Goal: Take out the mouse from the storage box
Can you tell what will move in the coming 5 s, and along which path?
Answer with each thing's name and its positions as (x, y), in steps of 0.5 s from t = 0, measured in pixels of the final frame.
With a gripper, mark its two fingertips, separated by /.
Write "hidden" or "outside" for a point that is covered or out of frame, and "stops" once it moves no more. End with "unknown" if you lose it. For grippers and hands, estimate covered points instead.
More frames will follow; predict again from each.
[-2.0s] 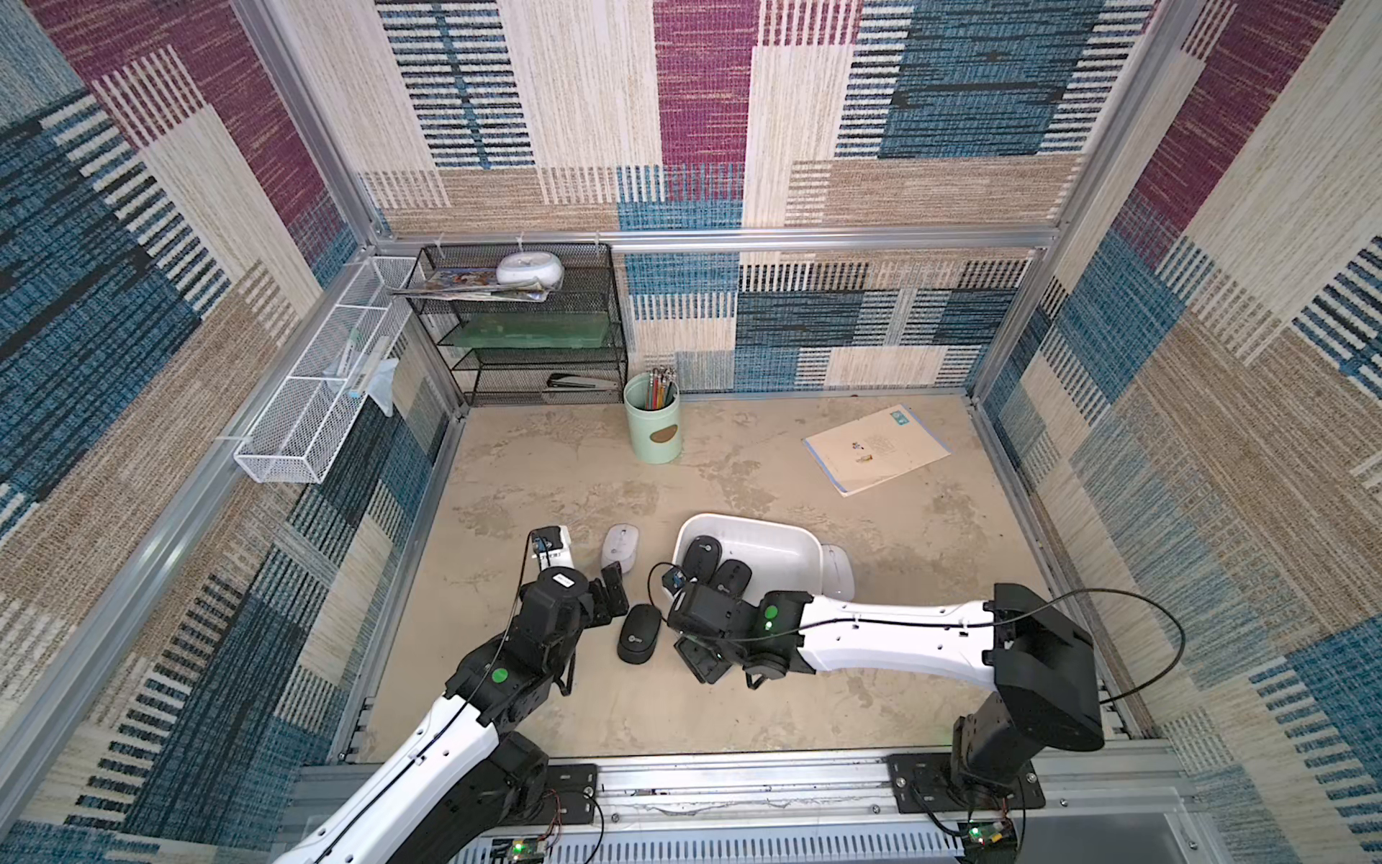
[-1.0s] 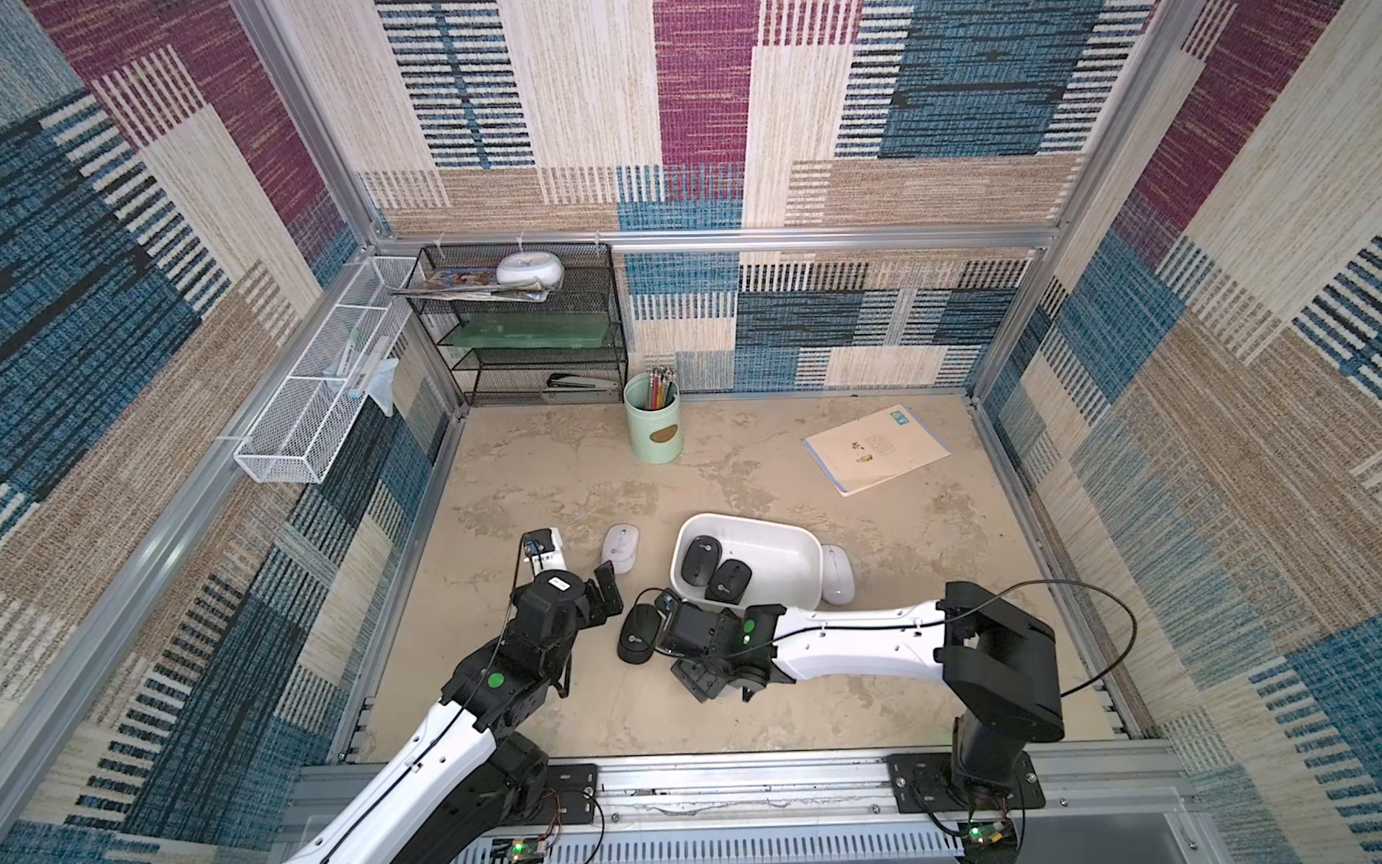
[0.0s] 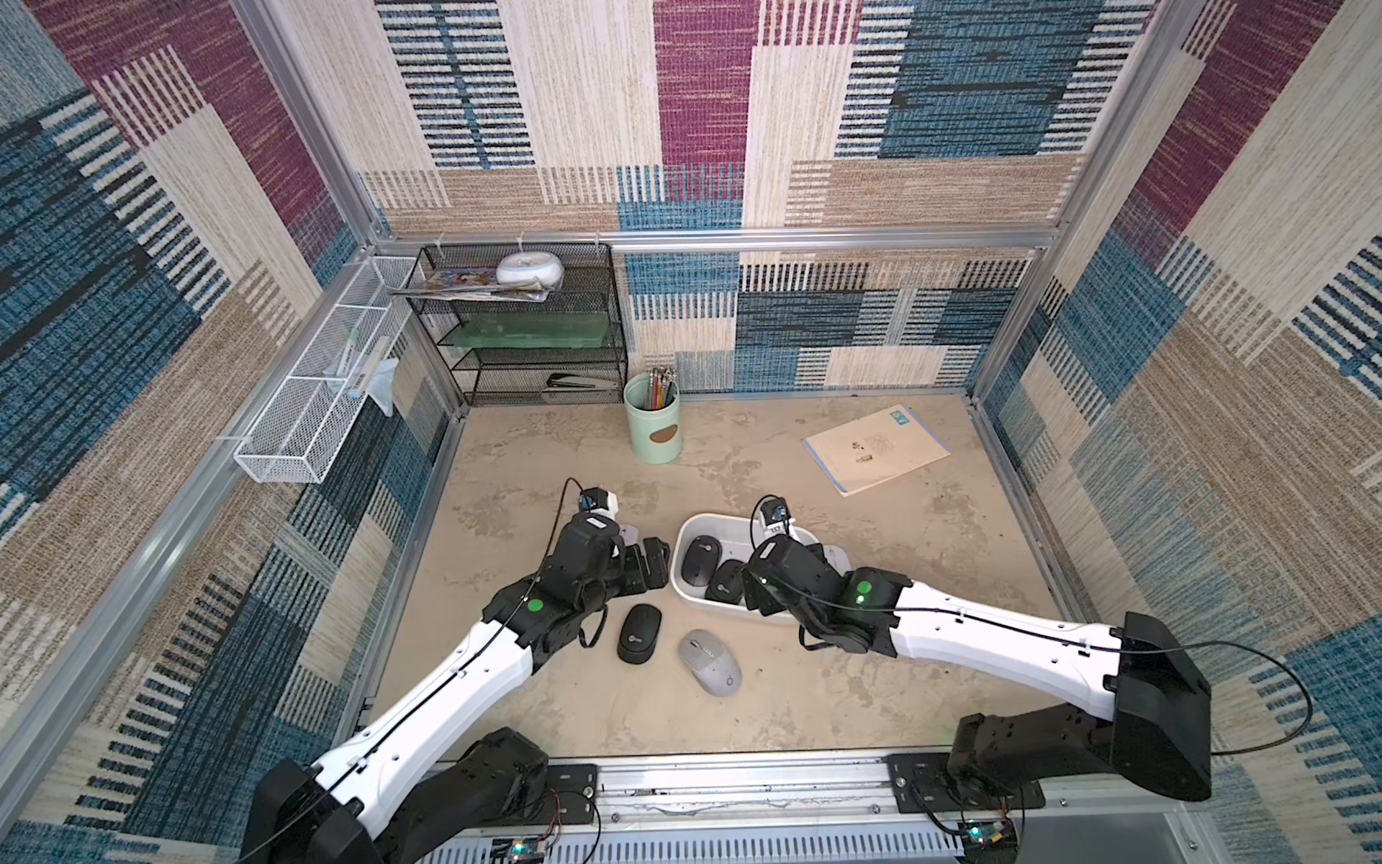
robot's left gripper: (614, 558)/(668, 549) (673, 553)/(727, 558) (695, 565)/(743, 576) (714, 575)/(756, 587) (720, 581)/(763, 595) (721, 569)/(770, 588) (723, 576)/(770, 593) (732, 578)/(767, 590) (732, 566)/(766, 578) (734, 593)/(770, 612) (769, 651)/(799, 682)
robot's right gripper: (744, 569)/(791, 554) (797, 553)/(844, 560) (820, 560)/(865, 575) (823, 565)/(868, 580) (826, 566)/(871, 582) (828, 566)/(872, 582) (828, 567)/(872, 583) (828, 567)/(872, 583) (832, 567)/(876, 583) (845, 564)/(890, 582) (858, 564)/(902, 584)

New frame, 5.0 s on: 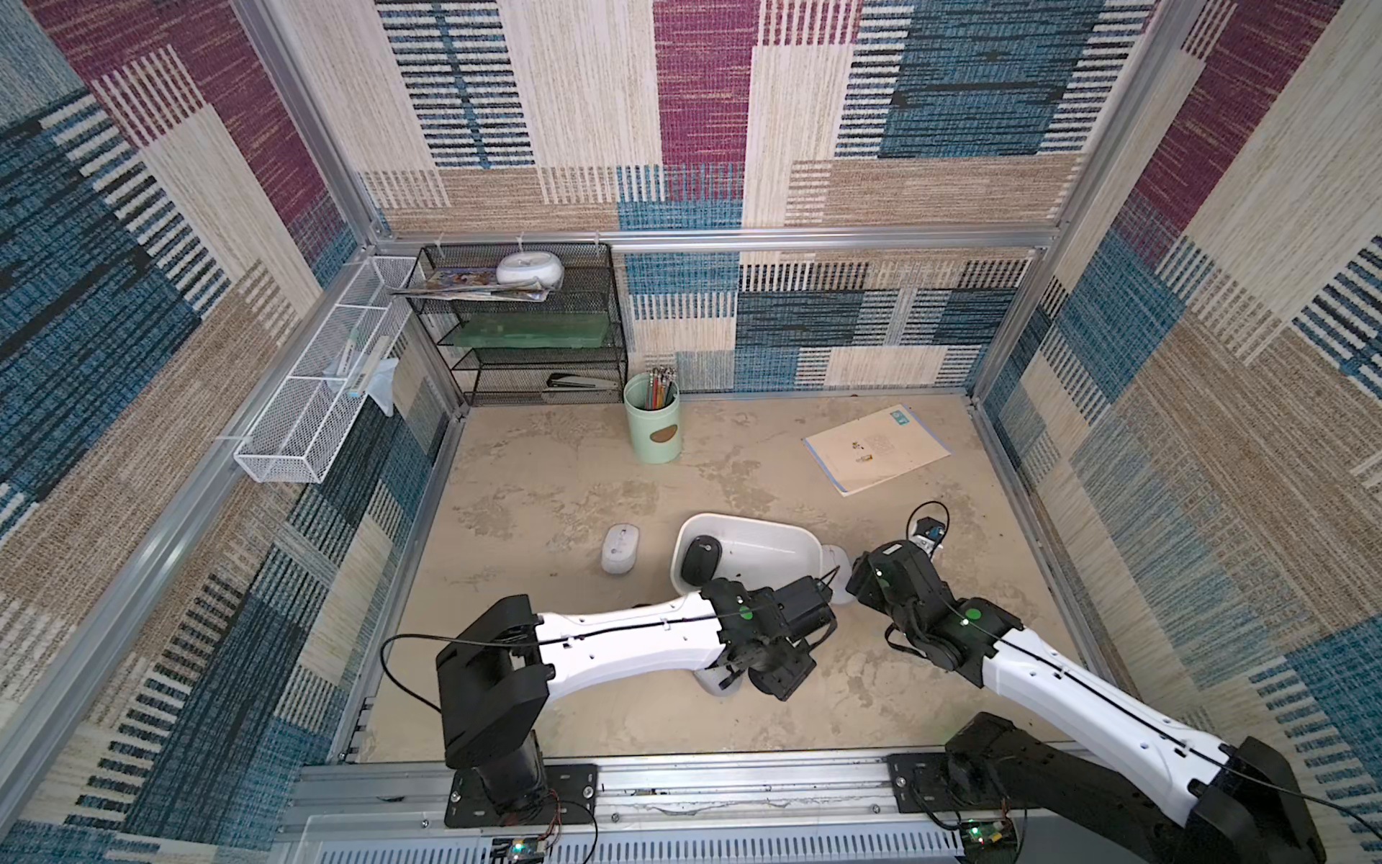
dark grey mouse: (700, 559) (700, 559) (700, 559) (700, 559) (700, 559) (700, 559) (700, 559) (708, 560) (721, 562) stops
robot's left gripper: (767, 648)/(798, 678) (775, 667)/(802, 699) (775, 660)/(810, 701) (725, 603)/(768, 636) (611, 580)/(668, 584) (585, 584)/(644, 583) stops
robot's right gripper: (857, 563)/(901, 583) (862, 568)/(907, 590) (863, 568)/(907, 589) (847, 559)/(891, 575) (786, 554)/(830, 558) (704, 549)/(747, 545) (687, 560)/(728, 555) (699, 565)/(742, 561) (714, 559)/(759, 557) (700, 556)/(747, 557) (715, 563)/(757, 562)

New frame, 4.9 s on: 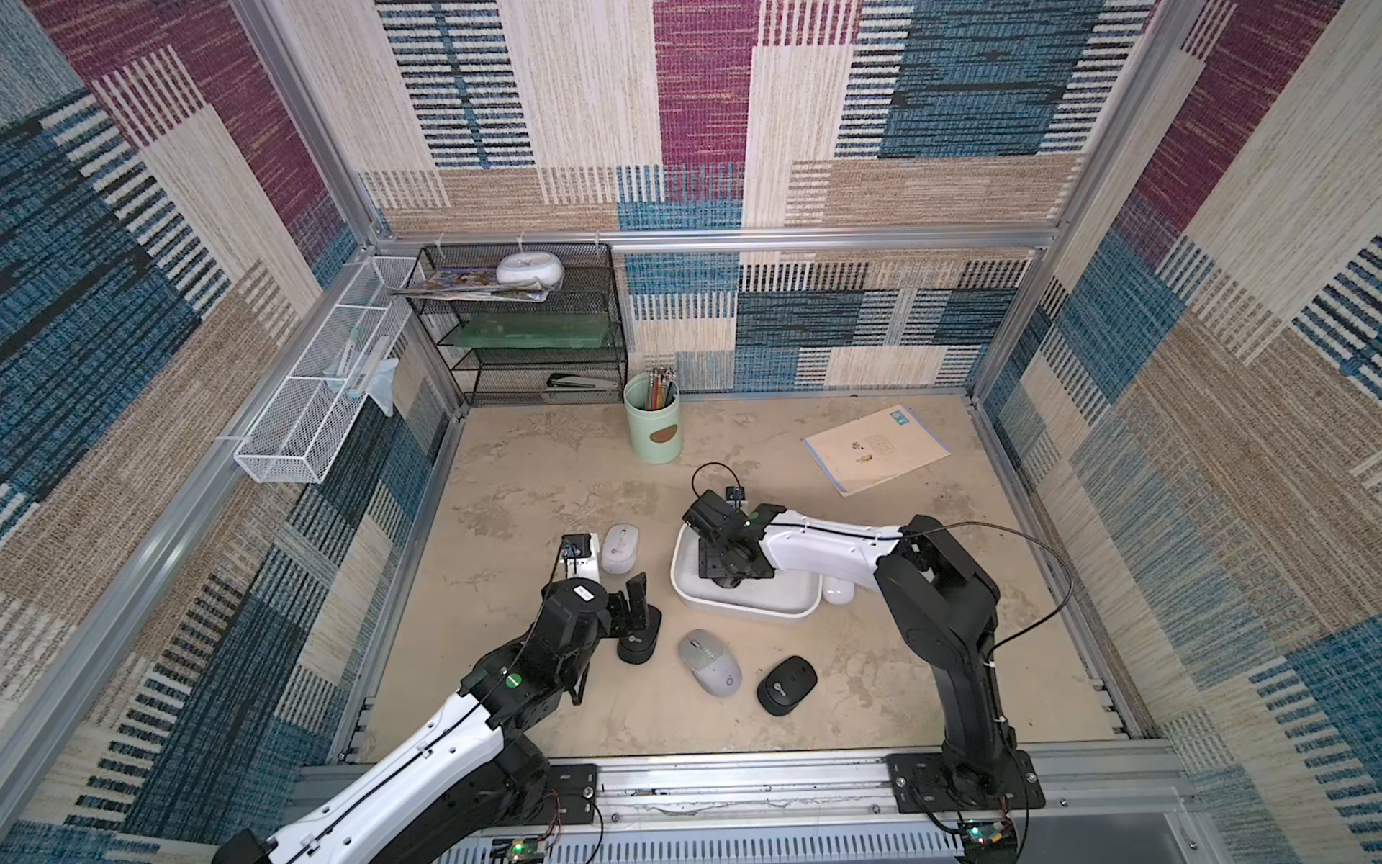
dark grey mouse: (728, 562) (734, 564) (734, 564) hidden hidden (842, 639) stops
robot's left gripper: (585, 578)/(643, 577) (585, 579)/(644, 578) (586, 580)/(644, 578) (586, 578)/(644, 577) (586, 578)/(645, 577) (587, 580)/(645, 579) (587, 581)/(645, 579) (585, 580)/(644, 578) (584, 579)/(643, 577) (574, 559)/(634, 553) (505, 533)/(563, 517)
robot's right gripper: (711, 561)/(753, 561) (714, 565)/(757, 564) (719, 563)/(751, 562) (740, 549)/(774, 548) (801, 574)/(838, 579) (834, 622)/(871, 630) (826, 634)/(862, 642) (818, 626)/(864, 637) (831, 554)/(880, 565) (831, 498)/(889, 502) (877, 487)/(936, 492)

